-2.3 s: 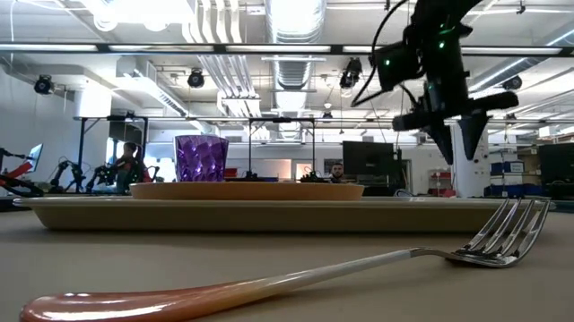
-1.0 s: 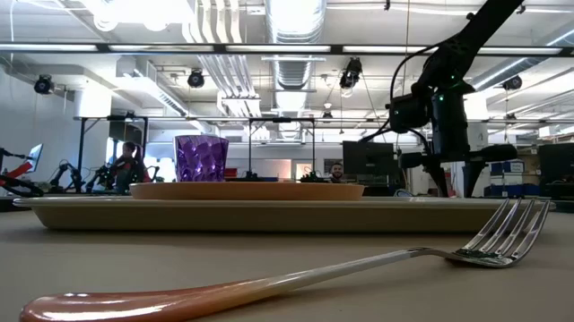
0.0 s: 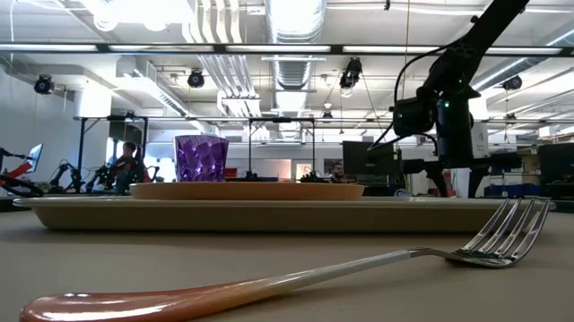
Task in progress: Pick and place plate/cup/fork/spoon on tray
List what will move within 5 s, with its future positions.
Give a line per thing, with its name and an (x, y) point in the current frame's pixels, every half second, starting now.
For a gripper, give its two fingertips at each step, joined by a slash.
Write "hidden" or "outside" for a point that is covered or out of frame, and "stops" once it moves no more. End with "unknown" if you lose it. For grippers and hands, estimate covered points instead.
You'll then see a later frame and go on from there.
robot's right gripper: (454, 215)/(471, 215) (465, 216)/(466, 216) (428, 185)/(428, 185) (414, 161)/(414, 161) (382, 160)/(383, 160) (363, 187)/(363, 188) (367, 158)/(367, 159) (331, 157)/(332, 157) (329, 203)/(329, 203) (335, 173)/(341, 174) (347, 177)/(353, 177)

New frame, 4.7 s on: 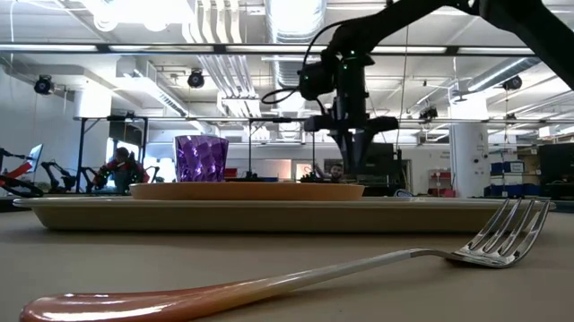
robot's right gripper: (351, 174)/(357, 174) (346, 177)/(353, 178) (362, 159)/(366, 160) (350, 186)/(353, 188) (348, 198)/(350, 201) (346, 204)/(348, 206) (355, 214)/(357, 216) (336, 200)/(338, 201) (349, 209)/(349, 209) (347, 219)/(347, 218) (347, 224)/(347, 224)

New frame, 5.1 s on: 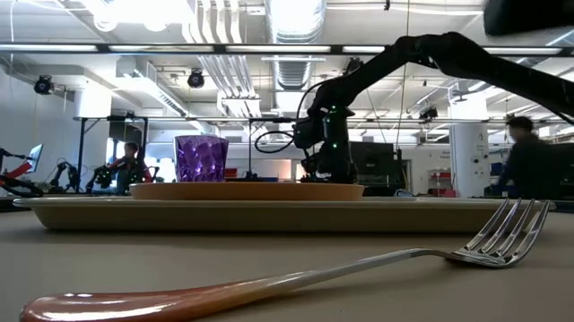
metal spoon with brown handle: hidden hidden (352, 108) (371, 100) (374, 109) (394, 120) (435, 129) (442, 123) (436, 127) (367, 155) (385, 162)
robot's right gripper: (345, 219)/(345, 219) (327, 160)/(327, 160) (337, 113)/(337, 114) (378, 114)/(378, 114) (349, 105)/(349, 106) (392, 129)/(392, 129) (422, 133)/(422, 133) (444, 122)/(444, 122) (456, 128)/(456, 128) (354, 153)/(353, 153) (393, 154)/(392, 154)

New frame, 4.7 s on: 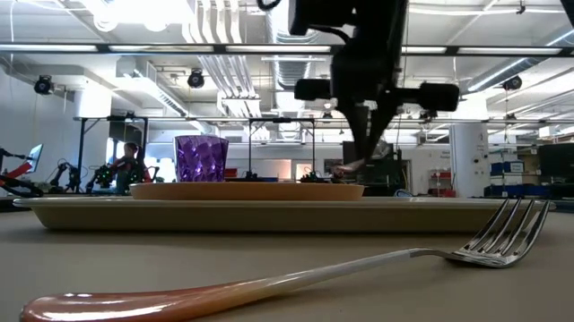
metal spoon with brown handle: (362, 161) (401, 162) (415, 182) hidden hidden (422, 201) (422, 201) (422, 201) (422, 201) (422, 201) hidden
robot's right gripper: (363, 163)/(363, 163) (400, 160)/(400, 160) (411, 181)/(410, 181) (469, 210)/(469, 210) (442, 211)/(441, 211) (432, 210)/(431, 209) (417, 196)/(408, 193) (352, 83)/(352, 85) (326, 54)/(335, 63) outside (457, 36)/(528, 53)

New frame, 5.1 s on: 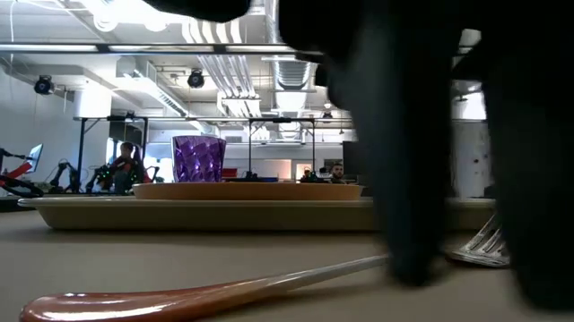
robot's right gripper: (447, 39)/(551, 55) (129, 55)/(188, 68) outside (3, 43)/(68, 77) outside (315, 121)/(387, 123) (327, 85)/(370, 82) (375, 118)/(388, 117) (454, 72)/(473, 71) (392, 111)/(449, 118) (466, 133)/(446, 150)

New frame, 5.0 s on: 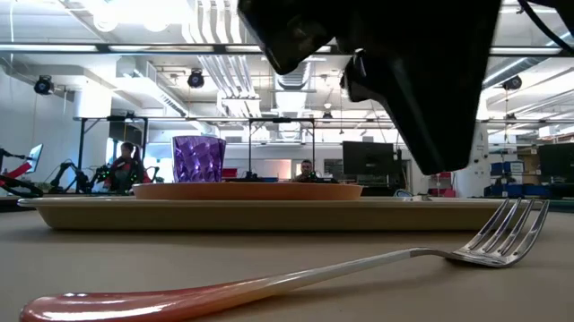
metal fork with brown handle: (287, 276) (287, 276) (287, 276) (287, 276) (325, 178) (364, 81) (399, 7) (420, 25) (387, 41) (365, 60) (422, 92)
robot's right gripper: (466, 133)/(446, 150) (451, 105)/(414, 143) (343, 124)/(325, 163) (397, 204)/(354, 224) (396, 252)/(384, 255) (369, 88)/(368, 90) outside (375, 16)/(375, 16) (365, 44)/(365, 44) (338, 66)/(338, 66) (427, 90)/(427, 91)

